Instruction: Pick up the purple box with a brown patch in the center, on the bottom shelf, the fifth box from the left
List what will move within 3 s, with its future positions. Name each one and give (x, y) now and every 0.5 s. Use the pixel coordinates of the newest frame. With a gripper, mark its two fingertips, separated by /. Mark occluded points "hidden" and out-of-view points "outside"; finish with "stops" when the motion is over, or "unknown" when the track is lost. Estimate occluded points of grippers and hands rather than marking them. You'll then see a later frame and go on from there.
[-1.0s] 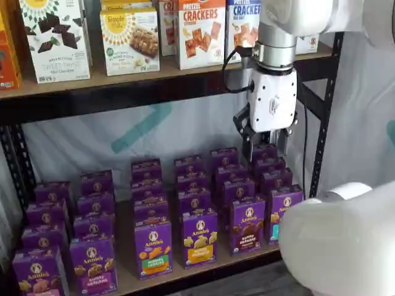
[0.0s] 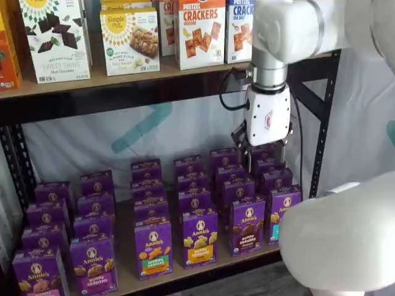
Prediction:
robot gripper: (249, 173)/(283, 165) (246, 193)/(278, 187) (244, 214)/(273, 208) (242, 224)/(271, 217) (242, 229)/(269, 222) (242, 229)/(268, 223) (241, 224)/(266, 219)

